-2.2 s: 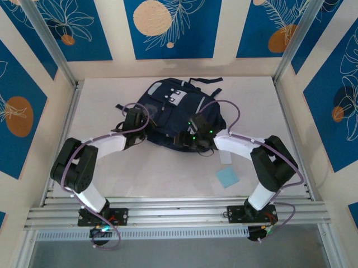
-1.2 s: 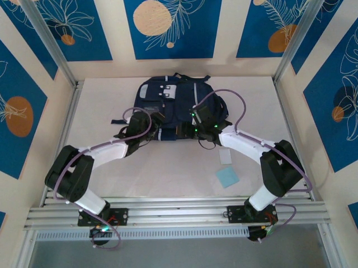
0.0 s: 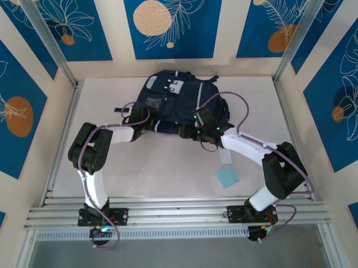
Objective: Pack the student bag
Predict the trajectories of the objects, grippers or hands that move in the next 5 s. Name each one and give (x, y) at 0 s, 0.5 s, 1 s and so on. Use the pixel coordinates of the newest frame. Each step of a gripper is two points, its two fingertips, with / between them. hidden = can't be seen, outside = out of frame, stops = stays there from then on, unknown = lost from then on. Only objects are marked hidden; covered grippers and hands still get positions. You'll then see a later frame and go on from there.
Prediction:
navy blue backpack: (183, 104) (184, 104) (184, 106) (184, 107) (185, 108) (186, 109) (183, 110) (180, 111) (181, 114) (176, 110) (169, 108)
left gripper: (156, 112)/(151, 127) (158, 114)/(155, 124) (161, 116)/(158, 126) (160, 116)/(156, 126) (159, 112)/(155, 123) (158, 108)/(153, 119) (159, 106)/(152, 121) (166, 117)/(160, 127) (164, 122)/(158, 129) (154, 109)/(144, 119) (149, 111)/(134, 124)
right gripper: (180, 132)/(190, 138) (177, 131)/(186, 137) (175, 130)/(183, 135) (182, 132)/(189, 136) (192, 133)/(199, 138) (203, 135)/(209, 139) (179, 133)/(188, 136) (179, 133)/(187, 136) (208, 130)/(213, 133) (196, 129)/(201, 133) (180, 127)/(187, 132)

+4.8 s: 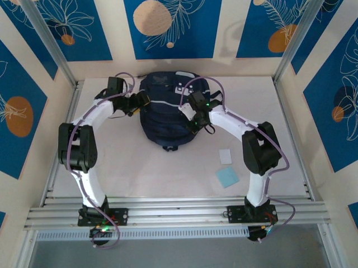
navy blue backpack: (172, 108) (165, 107) (165, 108) (168, 107) (170, 105) (169, 105) (154, 108) (147, 108) (148, 108) (148, 109) (147, 111)
left gripper: (149, 101)/(135, 113) (149, 126)/(134, 141) (155, 128)/(143, 149) (151, 135)/(141, 151) (147, 142)/(140, 153) (144, 144)/(138, 153) (146, 127)/(135, 145) (151, 123)/(140, 142) (149, 127)/(143, 139) (148, 127)/(143, 138) (151, 129)/(142, 142)
right gripper: (189, 128)/(194, 133) (168, 125)/(176, 130) (166, 126)/(173, 131) (178, 117)/(185, 122) (190, 109)/(196, 114) (195, 104)/(200, 110) (171, 116)/(178, 121) (159, 124)/(167, 128) (163, 125)/(170, 130) (166, 117)/(173, 123) (168, 117)/(176, 124)

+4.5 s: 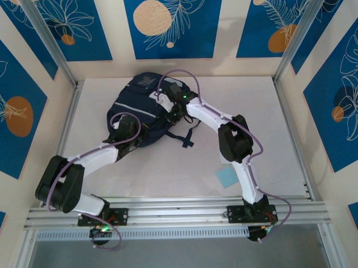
left gripper: (148, 127)/(143, 138) (151, 129)/(142, 142) (155, 131)/(142, 145) (145, 136)/(139, 146) (148, 141)/(144, 147) (152, 139)/(148, 146) (153, 139)/(148, 146) (155, 138)/(150, 145) (155, 137)/(150, 145) (154, 136)/(149, 144) (158, 132)/(154, 138)
right gripper: (166, 117)/(173, 123) (168, 117)/(176, 124) (171, 117)/(178, 125) (154, 110)/(169, 116) (147, 114)/(162, 120) (153, 118)/(168, 124) (157, 109)/(170, 115) (154, 123)/(166, 130) (164, 111)/(177, 117) (164, 106)/(174, 113) (168, 108)/(177, 113)

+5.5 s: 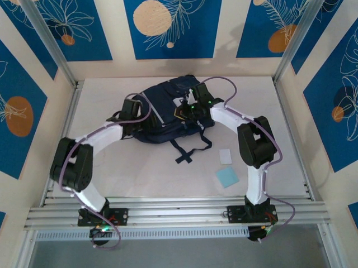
navy blue backpack: (169, 111) (163, 110) (162, 110) (164, 110) (166, 111) (169, 112) (175, 113) (166, 116) (167, 117) stops
left gripper: (155, 122)/(152, 128) (166, 127)/(162, 132) (170, 127)/(167, 132) (165, 125)/(162, 130) (158, 127)/(156, 131) (156, 126)/(153, 130) (151, 128)/(149, 132) (166, 134)/(163, 139) (170, 134)/(168, 139) (167, 135)/(164, 141) (165, 134)/(162, 139)
right gripper: (175, 113)/(181, 119) (169, 115)/(174, 122) (167, 116)/(171, 123) (166, 115)/(171, 122) (165, 115)/(170, 122) (166, 115)/(171, 122) (174, 113)/(177, 119) (181, 106)/(187, 113) (177, 117)/(182, 124) (178, 119)/(182, 126) (189, 108)/(194, 114)

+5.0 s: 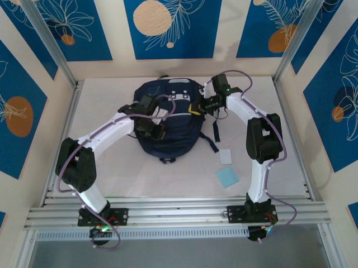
left gripper: (164, 134)/(162, 139) (184, 135)/(181, 140) (185, 135)/(182, 140) (175, 137)/(172, 144) (157, 135)/(154, 141) (154, 129)/(151, 137) (177, 129)/(171, 136) (179, 129)/(173, 136) (177, 130)/(171, 137) (176, 125)/(172, 130) (179, 117)/(177, 122)
right gripper: (190, 108)/(195, 113) (195, 108)/(204, 116) (194, 121)/(200, 128) (193, 125)/(198, 131) (192, 122)/(196, 128) (193, 114)/(202, 123) (213, 115)/(229, 130) (219, 121)/(236, 136) (222, 127)/(240, 142) (221, 135)/(241, 150) (212, 152)/(234, 160)

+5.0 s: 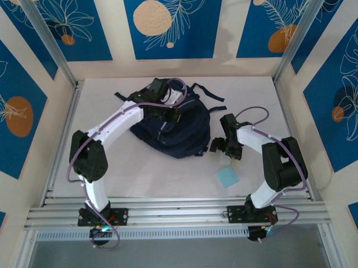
small white notepad: (225, 156) (225, 157) (205, 132) (188, 116) (185, 117) stops
light blue sticky note pad: (227, 177) (227, 177) (227, 177) (227, 177) (227, 177) (227, 177) (227, 177) (223, 179) (223, 179) (216, 178) (218, 175)
right gripper: (212, 151)/(234, 160) (219, 154)/(232, 159) (200, 128)/(212, 134) (185, 110)/(196, 119) (191, 111)/(200, 121) (203, 147)/(222, 156) (211, 161)/(233, 171) (210, 173)/(234, 182) (211, 176)/(235, 184) (202, 184)/(228, 186) (207, 180)/(225, 183)

